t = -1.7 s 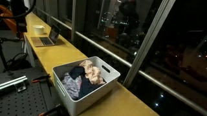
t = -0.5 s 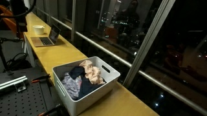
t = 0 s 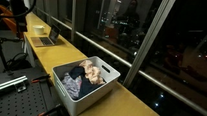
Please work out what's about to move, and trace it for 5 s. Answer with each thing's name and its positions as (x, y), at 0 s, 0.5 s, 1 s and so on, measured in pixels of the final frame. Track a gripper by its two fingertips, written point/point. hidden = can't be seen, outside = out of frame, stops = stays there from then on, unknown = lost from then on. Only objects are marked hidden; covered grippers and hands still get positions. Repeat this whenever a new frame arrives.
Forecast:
peach cloth: (92, 72) (92, 72) (92, 72) (92, 72) (92, 72) (92, 72) (92, 72) (92, 72) (92, 73) (92, 78) (91, 80)
gripper: (24, 31)/(24, 25) (24, 31)/(24, 25) (24, 31)/(24, 25) (24, 31)/(24, 25) (43, 28)/(39, 24) (70, 37)/(63, 33) (86, 55)/(78, 50) (94, 66)/(85, 61) (98, 71)/(90, 65) (92, 86)/(85, 78) (90, 88)/(87, 83)

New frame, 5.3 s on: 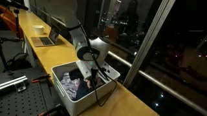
peach cloth: (90, 79) (88, 65) (81, 48) (69, 33) (59, 23) (62, 33) (65, 44) (67, 53) (67, 58) (66, 62) (66, 62)
dark navy garment: (84, 84) (84, 81) stops
gripper: (88, 85)/(87, 83) (85, 66)/(85, 66) (81, 39)/(81, 39) (68, 13)/(68, 13) outside (65, 7)/(65, 7) (70, 26)/(70, 26) (72, 34)/(67, 33) (84, 37)/(74, 34) (92, 52)/(82, 48) (91, 68)/(81, 63)

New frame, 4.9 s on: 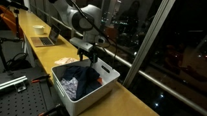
dark navy garment: (83, 80) (83, 82) (82, 84) (84, 83) (79, 67) (75, 49) (70, 32) (69, 35) (68, 38) (68, 53) (68, 57)
lavender patterned cloth: (70, 87) (69, 88) (69, 89) (69, 86) (65, 67) (60, 47) (56, 27) (58, 31) (60, 35) (56, 53) (55, 60)
gripper: (91, 66)/(82, 61) (87, 82)/(78, 76) (83, 90)/(78, 85) (84, 82)/(83, 81) (83, 59)/(83, 59) (76, 32)/(76, 32) (67, 7)/(67, 7) (66, 6)/(66, 6) (69, 18)/(69, 18) (73, 21)/(68, 21) (81, 24)/(71, 23)

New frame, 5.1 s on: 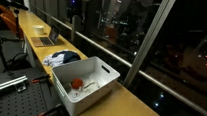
off-white towel: (89, 86) (89, 86) (89, 86) (89, 86) (89, 86) (89, 86) (89, 87) (89, 87) (88, 80) (87, 73) (82, 58)
orange plush vegetable with green leaves: (74, 85) (74, 85) (74, 85) (74, 85) (74, 85) (74, 85) (74, 86) (73, 85) (73, 68) (72, 50) hidden
gripper: (82, 25)/(72, 24) (84, 38)/(73, 37) (85, 56)/(74, 54) (88, 69)/(76, 65) (90, 78)/(78, 73) (86, 87)/(76, 82) (84, 91)/(76, 86) (80, 89)/(77, 87) (80, 77)/(80, 77) (83, 49)/(83, 49) (79, 18)/(79, 18)

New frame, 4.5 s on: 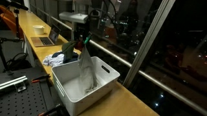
off-white towel: (87, 72) (81, 57) (75, 41) (70, 31) (70, 35) (73, 43) (74, 48) (74, 52) stops
orange plush vegetable with green leaves: (72, 49) hidden hidden hidden hidden (69, 29) (64, 35) (56, 51) (52, 57) stops
gripper: (83, 47)/(83, 47) (78, 16)/(78, 16) outside outside (72, 0)/(72, 0) (77, 24)/(77, 24) (73, 36)/(73, 36) (67, 39)/(66, 38) (71, 36)/(64, 34) (74, 36)/(64, 33) (74, 36)/(64, 33)

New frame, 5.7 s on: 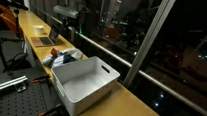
orange plush vegetable with green leaves: (52, 56) (52, 56) (52, 56) (52, 57) (52, 57) (52, 58) (52, 59) (54, 55) (60, 44) (71, 37) (83, 37)
gripper: (78, 37)/(68, 34) (75, 37)/(65, 34) (67, 39)/(58, 37) (57, 49)/(49, 46) (56, 50)/(48, 48) (57, 52)/(49, 52) (58, 56)/(53, 56) (57, 53)/(55, 53) (59, 39)/(58, 39) (75, 28)/(74, 28) (91, 29)/(87, 30)

